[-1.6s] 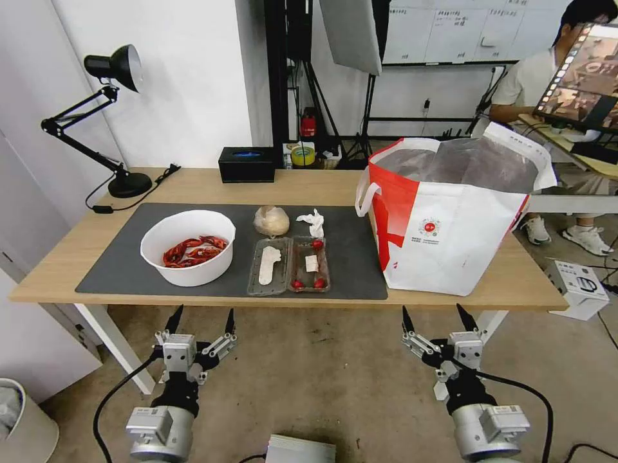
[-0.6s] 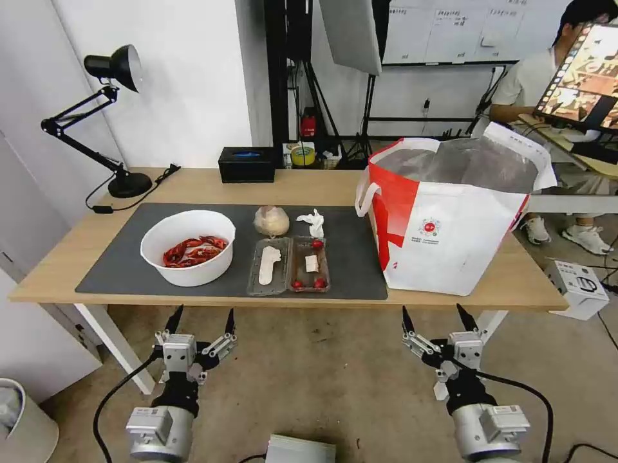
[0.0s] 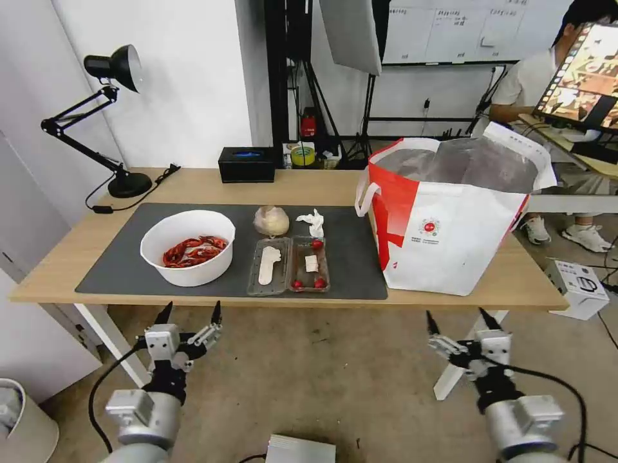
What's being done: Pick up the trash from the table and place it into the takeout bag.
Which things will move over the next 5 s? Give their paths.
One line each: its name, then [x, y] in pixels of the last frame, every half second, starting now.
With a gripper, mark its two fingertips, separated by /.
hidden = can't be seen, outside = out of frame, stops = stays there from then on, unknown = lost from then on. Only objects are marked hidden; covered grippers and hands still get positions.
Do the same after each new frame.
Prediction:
clear plastic clamshell box: [289, 265] [289, 265] [289, 265] [289, 265] [289, 265] [289, 265] [289, 265] [289, 264] [292, 262] [301, 259] [308, 259]
robot's left gripper: [171, 306]/[221, 304] [171, 301]/[216, 296] [194, 289]/[237, 288] [239, 296]/[276, 290] [279, 302]/[304, 279] [294, 301]/[313, 273] [283, 297]/[302, 269] [266, 293]/[285, 265] [261, 279]/[281, 252] [272, 266]/[294, 242] [289, 260]/[305, 247]
robot's right gripper: [477, 311]/[425, 314] [507, 309]/[454, 311] [506, 311]/[453, 314] [510, 315]/[456, 318] [514, 324]/[459, 327] [515, 325]/[459, 328] [513, 325]/[458, 328] [510, 322]/[456, 326] [508, 322]/[455, 325] [502, 320]/[450, 323] [481, 317]/[433, 319]

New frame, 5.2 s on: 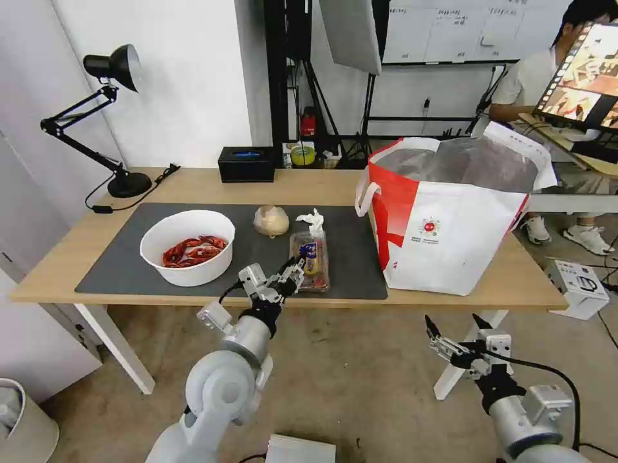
clear plastic clamshell box: [309, 262] [309, 262] [309, 262] [309, 262] [309, 262] [308, 262] [306, 262] [304, 262] [304, 262] [309, 261] [321, 253]
robot's left gripper: [293, 258]/[305, 251] [303, 264]/[303, 264] [294, 265]/[295, 265] [295, 263]/[296, 263] [305, 268]/[306, 268] [314, 279]/[314, 279] [313, 280]/[313, 280] [312, 280]/[312, 280] [315, 282]/[315, 282] [296, 265]/[308, 269] [230, 261]/[265, 264]
robot's right gripper: [477, 317]/[429, 319] [430, 308]/[397, 298] [386, 284]/[365, 267] [357, 268]/[339, 248] [339, 269]/[320, 250] [336, 273]/[317, 254] [331, 271]/[313, 255] [317, 271]/[309, 264] [312, 267]/[312, 267] [317, 265]/[317, 265] [328, 253]/[328, 253]

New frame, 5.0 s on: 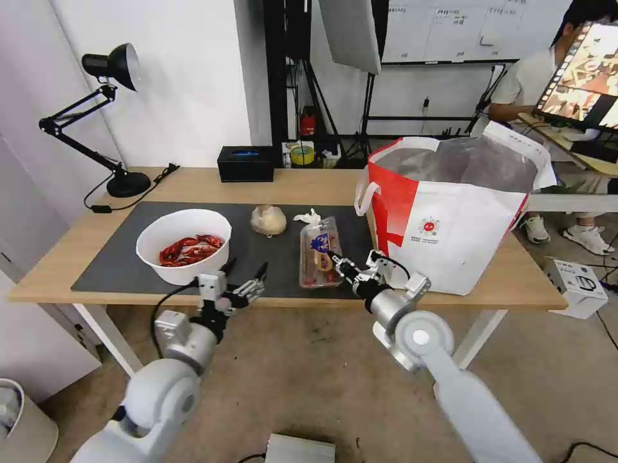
clear plastic clamshell box: [321, 253] [344, 243] [392, 198] [441, 162] [489, 129] [487, 146] [475, 170] hidden hidden hidden hidden
robot's left gripper: [230, 261]/[265, 264] [204, 267]/[246, 269] [197, 271]/[240, 272] [192, 270]/[235, 271] [187, 271]/[231, 271] [189, 272]/[233, 273] [192, 273]/[236, 274] [188, 271]/[232, 271] [184, 273]/[228, 271] [177, 275]/[222, 273] [179, 291]/[225, 291]
robot's right gripper: [328, 253]/[328, 253] [353, 242]/[353, 242] [406, 201]/[406, 201] [465, 129]/[465, 128] [516, 118]/[516, 118] [489, 150]/[489, 149] [487, 167]/[484, 157] [499, 141]/[489, 110] [473, 168]/[438, 161] [475, 212]/[432, 213] [467, 276]/[422, 278]

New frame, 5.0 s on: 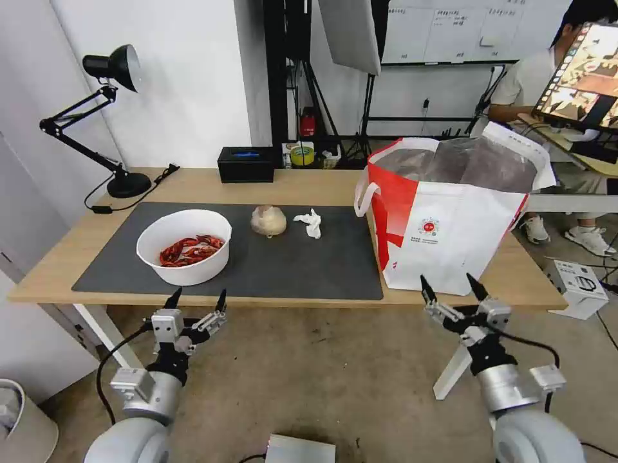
robot's left gripper: [179, 291]/[225, 291] [186, 296]/[232, 297] [192, 297]/[240, 302] [193, 299]/[241, 304] [186, 299]/[234, 303] [181, 298]/[229, 301] [182, 300]/[230, 301] [178, 300]/[226, 300] [171, 298]/[220, 298] [173, 299]/[222, 299] [176, 301]/[223, 301]
robot's right gripper: [467, 276]/[422, 278] [457, 294]/[411, 297] [444, 298]/[397, 301] [438, 298]/[391, 301] [424, 292]/[381, 296] [381, 273]/[344, 278] [349, 237]/[313, 244] [328, 213]/[293, 220] [323, 200]/[290, 204] [324, 211]/[292, 211] [323, 223]/[292, 222]

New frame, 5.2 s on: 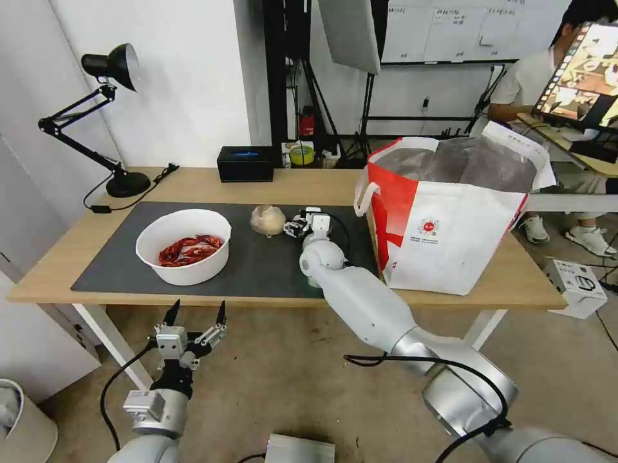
crumpled white tissue: [309, 223] [307, 221] [306, 221] [308, 219] [312, 214] [339, 223] [384, 237] [427, 231] [486, 183] [531, 127] [512, 134]
robot's left gripper: [178, 303]/[224, 303] [182, 304]/[228, 305] [184, 305]/[230, 305] [185, 305]/[231, 306] [184, 304]/[230, 305] [178, 303]/[225, 304] [188, 309]/[234, 310] [185, 308]/[232, 310] [190, 305]/[237, 308] [191, 303]/[237, 305] [189, 301]/[236, 303]
robot's right gripper: [320, 223]/[289, 221] [316, 226]/[297, 225] [308, 226]/[306, 225] [307, 222]/[306, 222] [309, 213]/[309, 213] [337, 221]/[336, 221] [381, 238]/[381, 238] [423, 227]/[422, 227] [481, 180]/[481, 180] [529, 122]/[528, 122] [505, 141]/[505, 141]

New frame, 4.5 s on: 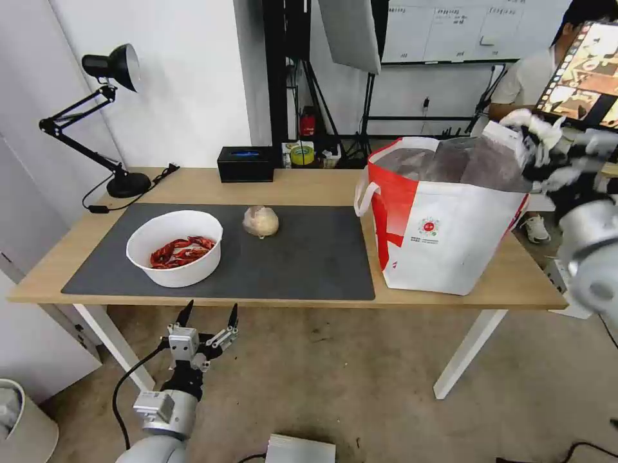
crumpled white tissue: [531, 127] [512, 134] [493, 140] hidden hidden hidden hidden hidden hidden hidden hidden
robot's left gripper: [191, 303]/[237, 305] [189, 301]/[236, 303] [184, 300]/[232, 301] [186, 300]/[234, 301] [186, 300]/[234, 301] [185, 304]/[233, 305] [180, 307]/[229, 308] [168, 306]/[218, 304] [171, 311]/[219, 309] [177, 312]/[224, 311] [182, 311]/[229, 310]
robot's right gripper: [529, 122]/[528, 122] [505, 141]/[505, 141] [489, 148]/[480, 147] [505, 154]/[470, 151] [504, 132]/[461, 128] [478, 130]/[433, 137] [446, 159]/[402, 172] [444, 211]/[400, 225] [438, 262]/[393, 271] [431, 292]/[386, 296] [432, 302]/[387, 305]

